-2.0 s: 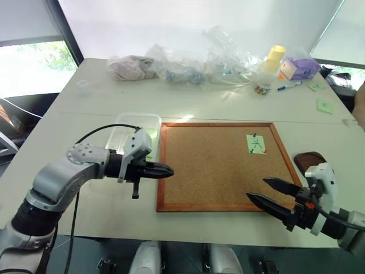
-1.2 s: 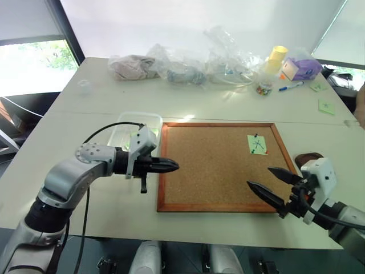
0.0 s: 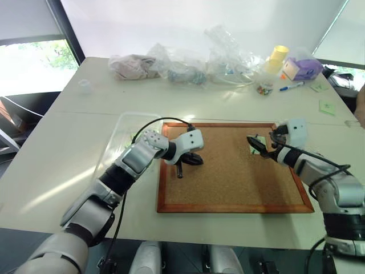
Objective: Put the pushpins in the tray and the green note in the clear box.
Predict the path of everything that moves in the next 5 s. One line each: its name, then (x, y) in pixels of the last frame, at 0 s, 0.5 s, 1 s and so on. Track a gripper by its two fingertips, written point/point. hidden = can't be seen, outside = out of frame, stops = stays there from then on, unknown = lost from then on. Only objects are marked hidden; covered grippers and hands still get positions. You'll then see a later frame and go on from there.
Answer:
blue pushpin: (256, 135) (256, 135) (256, 135) (265, 132) (273, 129) (314, 146) hidden hidden hidden hidden (323, 170)
right gripper: (247, 137)/(270, 134) (249, 135)/(266, 131) (254, 135)/(257, 134) (263, 131)/(266, 131) (272, 128)/(274, 127) (315, 150)/(317, 149) (317, 166)/(324, 164) (301, 160)/(324, 157) (282, 145)/(305, 144) (272, 148)/(283, 148) (271, 151)/(274, 151)

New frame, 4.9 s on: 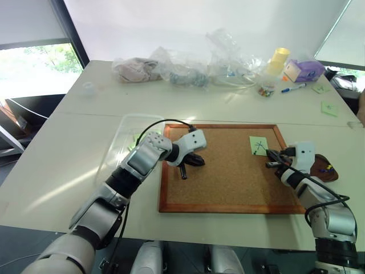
red pushpin: (267, 152) hidden hidden (312, 163) hidden (309, 162) (309, 162) (309, 162) hidden hidden hidden
green pushpin: (254, 152) (254, 152) (254, 152) (254, 152) (254, 152) (254, 152) (254, 152) (255, 151) (262, 143) (266, 130) (261, 125)
green note: (258, 145) (258, 145) (257, 145) (257, 145) (257, 145) (257, 145) (257, 145) (259, 145) (266, 137) (271, 122) (266, 115)
left gripper: (205, 163)/(204, 165) (205, 163)/(204, 165) (205, 163)/(204, 165) (205, 163)/(204, 165) (205, 163)/(204, 165) (205, 163)/(204, 165) (205, 163)/(204, 165) (205, 163)/(204, 165) (207, 161)/(206, 163) (242, 127)/(235, 131) (271, 109)/(260, 115)
right gripper: (266, 150)/(269, 150) (290, 155)/(293, 155) (314, 161)/(317, 160) (316, 162)/(320, 161) (309, 156)/(324, 158) (290, 144)/(315, 147) (257, 150)/(271, 149) (253, 150)/(259, 149) (261, 142)/(263, 141) (265, 129)/(268, 128) (260, 124)/(262, 122)

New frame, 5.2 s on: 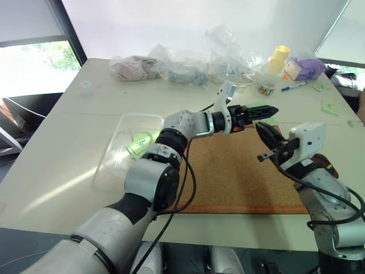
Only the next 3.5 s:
green pushpin: (257, 124) (262, 124) (276, 118) hidden hidden hidden hidden (318, 160)
green note: (262, 115) (260, 118) (248, 128) (243, 152) (242, 154) (199, 129) (159, 126) (140, 148)
left gripper: (279, 110)/(266, 116) (262, 115)/(261, 117) (252, 126)/(250, 127) (248, 150)/(246, 151) (247, 152)/(245, 154) (204, 127)/(202, 128) (163, 124)/(161, 126) (144, 146)/(140, 147)
right gripper: (256, 123)/(258, 122) (261, 123)/(263, 122) (285, 125)/(288, 124) (322, 162)/(325, 160) (314, 158)/(328, 160) (264, 156)/(285, 149) (227, 162)/(245, 146) (216, 170)/(232, 151)

